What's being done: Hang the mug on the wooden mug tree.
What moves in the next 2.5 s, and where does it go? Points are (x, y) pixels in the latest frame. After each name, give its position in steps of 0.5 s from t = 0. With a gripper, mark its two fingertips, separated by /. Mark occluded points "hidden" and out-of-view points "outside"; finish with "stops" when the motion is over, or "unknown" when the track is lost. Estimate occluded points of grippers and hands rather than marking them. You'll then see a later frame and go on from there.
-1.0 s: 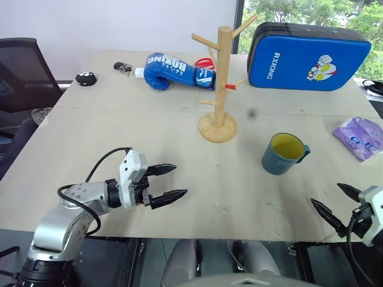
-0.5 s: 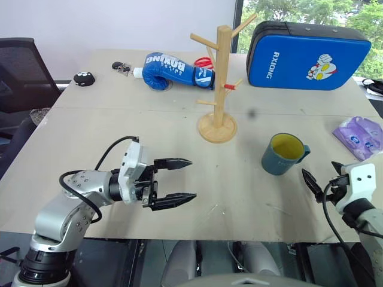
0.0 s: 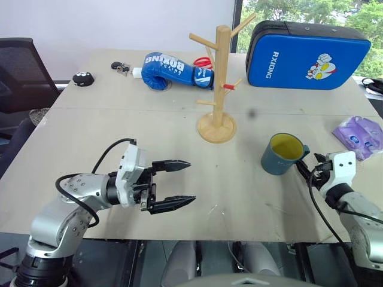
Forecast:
teal mug with yellow interior: (284, 154) (285, 156) (261, 131) (231, 112) (219, 103) (223, 107)
left gripper: (191, 164)/(196, 197) (186, 161)/(193, 194) (167, 149)/(178, 175) (141, 138)/(154, 163) (134, 141)/(147, 164) (146, 146)/(161, 168)
right gripper: (295, 159)/(314, 153) (299, 157)/(305, 154) (275, 125)/(281, 121) (245, 97)/(250, 93) (235, 90)/(240, 83) (243, 110)/(252, 94)

